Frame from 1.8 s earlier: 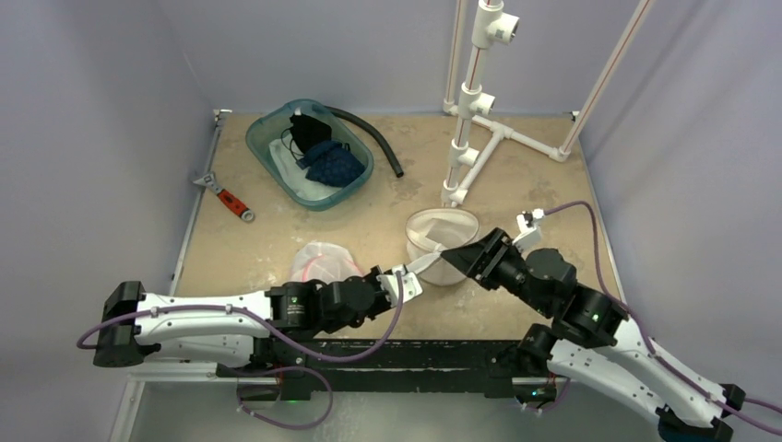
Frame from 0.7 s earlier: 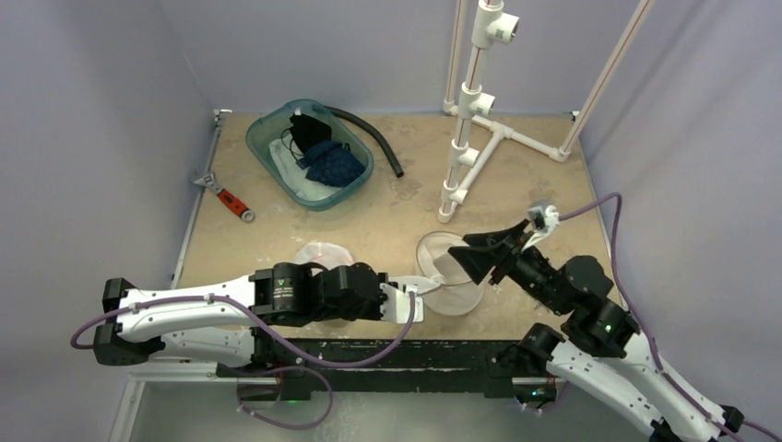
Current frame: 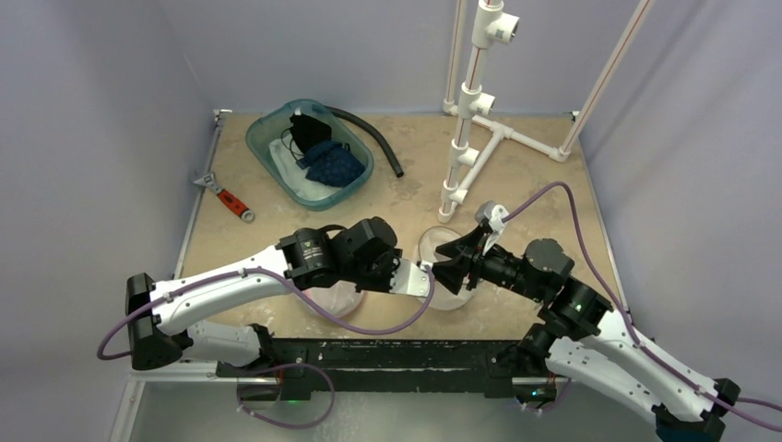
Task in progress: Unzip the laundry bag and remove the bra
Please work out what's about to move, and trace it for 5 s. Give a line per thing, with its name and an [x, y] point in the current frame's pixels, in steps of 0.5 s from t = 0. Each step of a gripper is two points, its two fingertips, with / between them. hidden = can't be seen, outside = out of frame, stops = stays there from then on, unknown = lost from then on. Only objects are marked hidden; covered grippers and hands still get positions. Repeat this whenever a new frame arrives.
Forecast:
cream round laundry bag with bra symbol: [445, 270] [445, 272] [435, 278] [425, 290] [422, 298] [428, 300] [429, 303] [429, 303] [432, 303] [434, 303] [441, 301]
robot's left gripper: [391, 277]/[391, 279] [391, 264]/[391, 266] [391, 267]/[391, 269] [384, 233]/[389, 268] [373, 234]/[397, 264] [368, 254]/[395, 274] [362, 252]/[390, 270] [340, 254]/[372, 265] [336, 258]/[368, 266] [318, 252]/[352, 258] [312, 256]/[347, 259]
robot's right gripper: [423, 265]/[435, 248] [410, 279]/[421, 261] [409, 273]/[411, 271] [420, 265]/[420, 265] [433, 284]/[433, 284] [450, 289]/[451, 289] [448, 262]/[464, 270] [421, 295]/[431, 296] [432, 297]/[444, 301] [380, 272]/[393, 270] [382, 312]/[393, 309]

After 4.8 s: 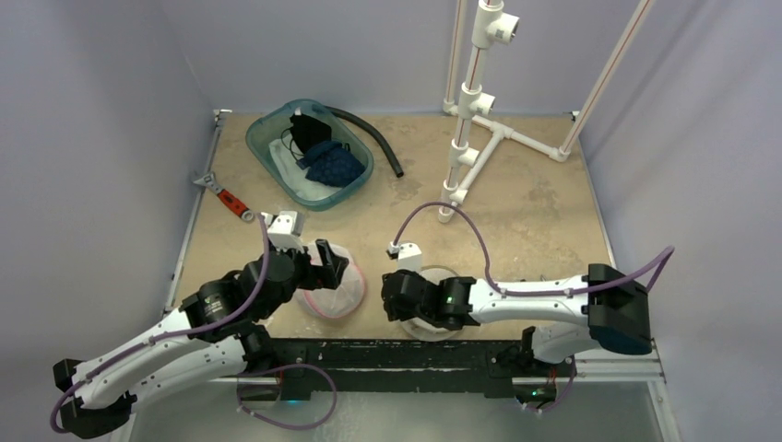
cream round laundry bag with bra symbol: [434, 303] [453, 299] [478, 289] [500, 275] [500, 270] stops
white mesh laundry bag with pink zipper: [329, 281] [329, 281] [329, 281] [329, 281] [329, 281] [331, 281] [347, 280] [378, 280] [395, 280] [425, 270] [415, 270]
robot's left gripper: [313, 255]/[347, 259] [315, 256]/[349, 260] [316, 258]/[350, 260] [316, 258]/[350, 260] [284, 269]/[321, 255] [300, 288]/[318, 278] [338, 279]/[339, 278] [377, 273]/[378, 274] [391, 275]/[392, 276] [358, 249]/[386, 263] [323, 252]/[350, 256]
robot's right gripper: [385, 305]/[396, 301] [396, 322]/[408, 319] [433, 281]/[445, 285] [459, 241]/[471, 246] [442, 216]/[460, 221] [418, 272]/[429, 270] [407, 274]/[420, 270] [407, 271]/[420, 263] [417, 285]/[421, 280] [422, 270]/[422, 270] [418, 265]/[418, 265]

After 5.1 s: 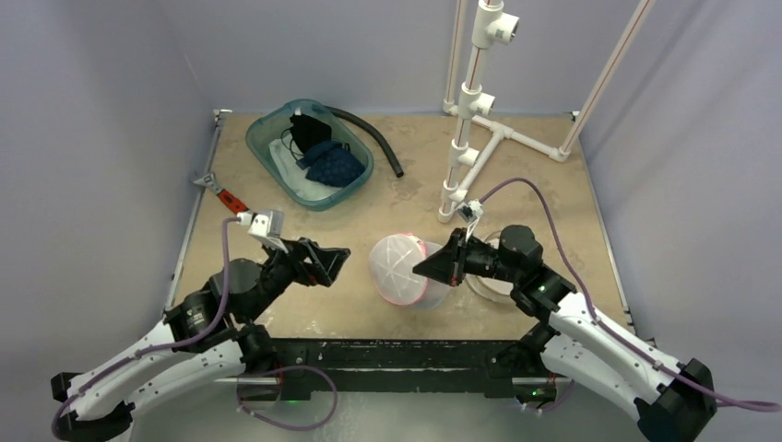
white mesh laundry bag with pink zipper: [408, 271] [404, 286] [408, 292] [409, 285] [386, 267] [348, 258] [350, 263] [350, 268] [348, 268] [346, 269] [353, 269]
robot's left gripper: [320, 242]/[349, 249] [373, 242]/[392, 280] [403, 254]/[410, 291] [411, 286]/[411, 291] [386, 273]/[387, 276] [357, 239]/[359, 237] [371, 250]/[372, 248] [354, 251]/[354, 249] stops
robot's right gripper: [414, 267]/[414, 267] [417, 287]/[417, 287] [419, 296]/[419, 296] [420, 297]/[420, 297] [417, 279]/[424, 258] [419, 278]/[425, 275] [417, 266]/[421, 271] [393, 284]/[400, 292] [379, 274]/[385, 283] [380, 279]/[384, 289] [373, 278]/[378, 289]

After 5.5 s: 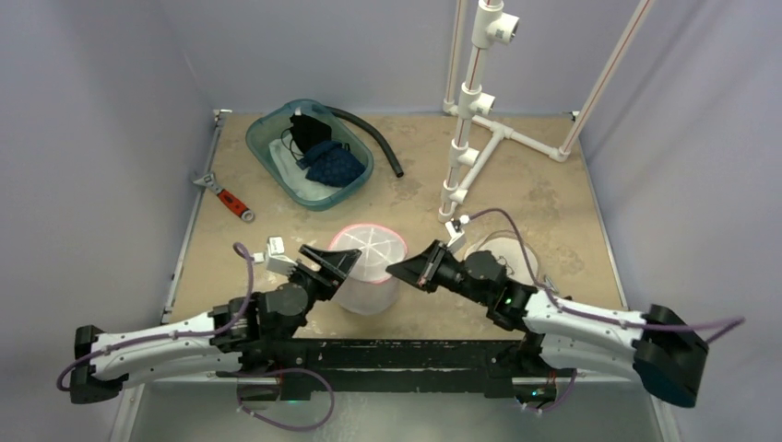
white mesh laundry bag with pink zipper: [368, 269] [388, 271] [400, 277] [401, 280] [402, 283] [397, 283] [382, 267] [361, 236] [357, 242] stops
robot's left gripper: [347, 264]/[357, 250] [327, 277]/[341, 266] [357, 271]/[376, 267] [374, 282]/[385, 281] [368, 281]/[379, 282] [377, 287]/[378, 287] [362, 258]/[362, 257] [351, 222]/[351, 221] stops
robot's right gripper: [388, 268]/[388, 268] [413, 282]/[413, 282] [420, 277]/[420, 277] [422, 284]/[422, 284] [424, 286]/[424, 286] [425, 285]/[425, 285] [429, 256]/[438, 249] [392, 274]/[402, 267] [381, 254]/[392, 248] [379, 254]/[386, 250] [377, 252]/[384, 248]

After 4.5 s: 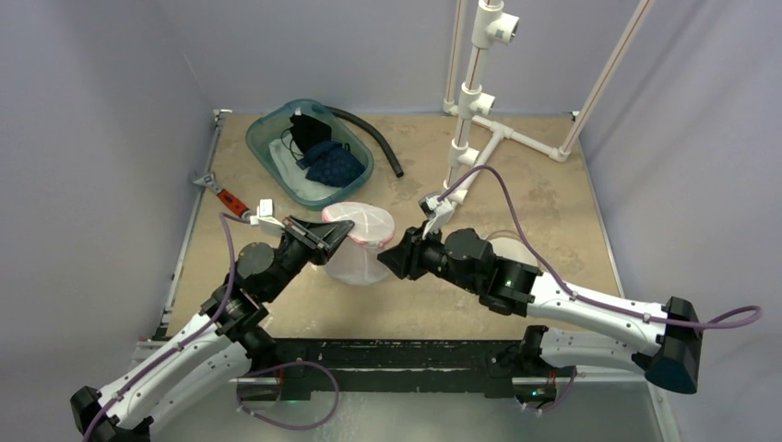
white mesh laundry bag with pink zipper: [359, 243] [362, 243] [362, 242] [370, 250] [380, 260] [391, 271] [404, 272] [404, 272] [404, 272] [408, 271] [411, 270]
robot's left gripper: [352, 222]/[352, 221] [354, 224]/[354, 223] [354, 224]/[354, 223] [359, 227]/[360, 226] [376, 239]/[377, 239] [373, 254]/[375, 254] [361, 263]/[376, 258] [375, 292]/[387, 278] [397, 291]/[408, 276] [394, 275]/[401, 260] [405, 269]/[408, 262]
robot's right gripper: [379, 254]/[386, 250] [377, 252]/[384, 248] [380, 250]/[380, 250] [393, 253]/[393, 253] [413, 256]/[413, 256] [424, 259]/[424, 259] [425, 272]/[425, 272] stops

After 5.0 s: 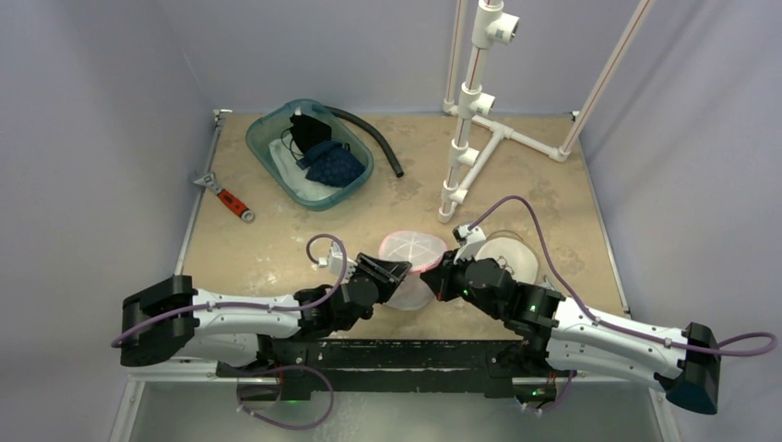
white mesh laundry bag with pink zipper: [411, 270] [404, 260] [389, 264] [387, 264] [391, 271] [400, 279] [402, 280] [400, 275] [393, 264] [392, 258] [386, 258]
robot's left gripper: [405, 268]/[408, 262] [392, 250]/[392, 249] [377, 246]/[377, 245] [365, 243]/[366, 242] [362, 236]/[373, 223] [386, 276]/[402, 260] [397, 284]/[415, 263] [403, 271]/[412, 259] [393, 248]/[394, 247] [382, 242]/[383, 241] [371, 243]/[372, 243]

